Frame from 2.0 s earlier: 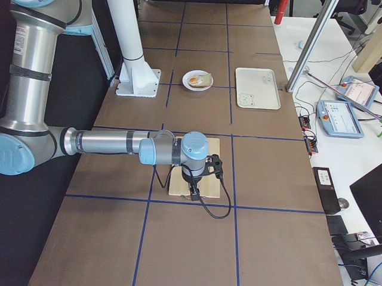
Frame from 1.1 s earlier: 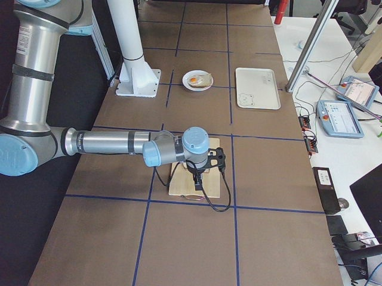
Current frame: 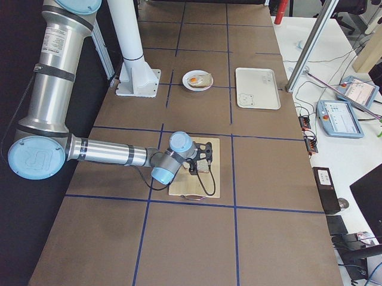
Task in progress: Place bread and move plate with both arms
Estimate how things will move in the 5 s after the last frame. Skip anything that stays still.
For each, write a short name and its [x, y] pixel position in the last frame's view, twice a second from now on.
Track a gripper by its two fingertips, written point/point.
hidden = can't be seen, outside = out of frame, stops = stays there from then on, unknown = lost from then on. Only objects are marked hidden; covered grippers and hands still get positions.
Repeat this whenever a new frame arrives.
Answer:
plain bread slice: [199, 164] [199, 164] [199, 164] [199, 164] [199, 164] [202, 151] [207, 125] [213, 99] [213, 79] [206, 72] [204, 74]
robot's right gripper: [197, 154]/[197, 171] [192, 158]/[192, 173] [192, 159]/[192, 172] [192, 162]/[191, 172] [192, 167]/[192, 168] [192, 163]/[192, 163] [196, 143]/[196, 143] [209, 104]/[209, 104] [208, 76]/[208, 77] [203, 71]/[203, 71] [200, 74]/[200, 74]

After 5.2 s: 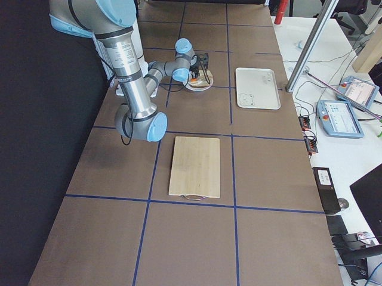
robot's left gripper: outside/[201, 1] outside/[201, 1] outside/[201, 1] outside/[203, 1] outside outside/[211, 3] [212, 10]/[210, 12] [211, 30]/[211, 30] [205, 52]/[207, 50] [197, 69]/[199, 67] [195, 75]/[196, 74]
robot's right gripper: [199, 76]/[199, 76] [196, 79]/[196, 80] [197, 78]/[196, 83] [206, 80]/[204, 92] [217, 103]/[220, 116] [209, 144]/[216, 160] [188, 172]/[194, 191] [185, 174]/[190, 194] stops

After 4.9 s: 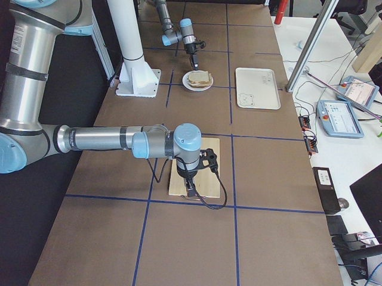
plain bread slice: [199, 77] [201, 76] [202, 75] [207, 75] [226, 77] [246, 79] [258, 80] stops
round white plate: [198, 80] [199, 79] [200, 78] [205, 78] [225, 80] [244, 83] [257, 84] stops
bread slice with fried egg: [200, 80] [201, 80] [202, 79] [207, 78] [227, 81] [246, 83] [258, 84] stops
robot's left gripper: [195, 74]/[197, 73] [195, 77]/[196, 77] [195, 76]/[195, 76] [200, 71]/[200, 71] [221, 71]/[221, 70] [244, 78]/[244, 77] [247, 80]/[247, 79] [244, 77]/[250, 75] [233, 61]/[239, 59] [224, 37]/[224, 41] [220, 14]/[216, 20]

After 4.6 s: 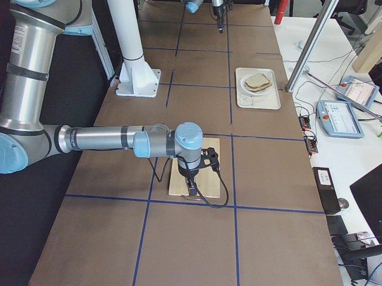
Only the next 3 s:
robot's left gripper: [222, 30]/[221, 35] [218, 8]/[214, 14] outside/[205, 1] outside/[200, 2] stops

